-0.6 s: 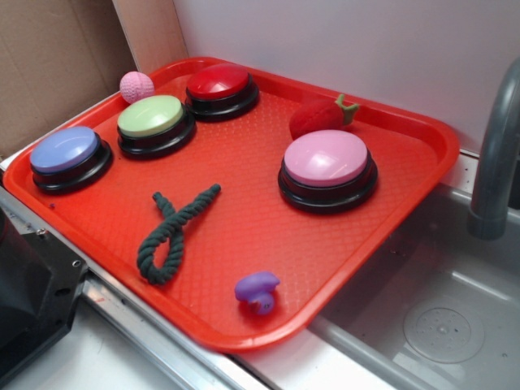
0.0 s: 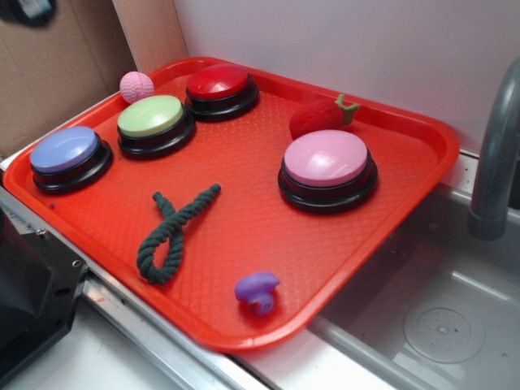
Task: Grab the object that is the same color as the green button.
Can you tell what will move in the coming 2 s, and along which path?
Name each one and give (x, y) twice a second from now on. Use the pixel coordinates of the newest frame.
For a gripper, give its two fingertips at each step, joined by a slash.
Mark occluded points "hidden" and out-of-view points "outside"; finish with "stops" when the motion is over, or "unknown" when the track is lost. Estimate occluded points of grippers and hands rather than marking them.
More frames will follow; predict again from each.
dark green rope: (172, 233) (173, 233) (175, 232) (185, 214) (164, 132)
purple rubber duck: (258, 292) (258, 292) (258, 292) (269, 292) (269, 292)
robot's right gripper: (2, 24)/(48, 35) (90, 201)/(145, 210) (173, 268)/(222, 287) (189, 272)/(217, 289) (154, 150)/(169, 164)

